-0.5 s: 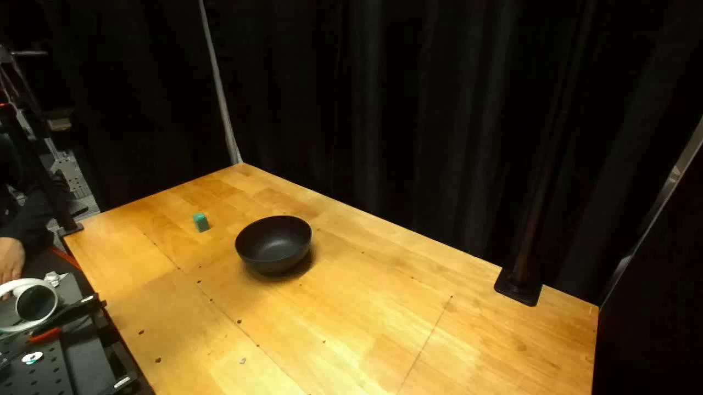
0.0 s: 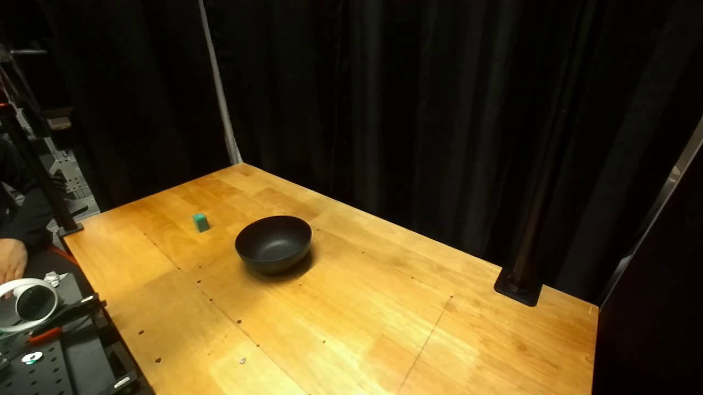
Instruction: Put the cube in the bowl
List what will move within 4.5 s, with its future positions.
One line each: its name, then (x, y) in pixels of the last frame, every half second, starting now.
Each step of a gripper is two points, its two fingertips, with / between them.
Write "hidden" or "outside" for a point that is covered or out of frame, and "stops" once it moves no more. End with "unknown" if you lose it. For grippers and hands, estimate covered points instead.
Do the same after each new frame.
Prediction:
green cube: (201, 222) (201, 222) (201, 222) (201, 222) (201, 222) (201, 222) (209, 214) (232, 200) (255, 219) (263, 244)
gripper: (70, 147)/(50, 138) (92, 157)/(69, 157) (153, 171)/(127, 172) (192, 192)/(166, 191) (210, 213)/(186, 210) (210, 225)/(191, 221) (209, 225)/(197, 221) (238, 198)/(227, 199) (259, 206)/(249, 209) (253, 182)/(236, 189)

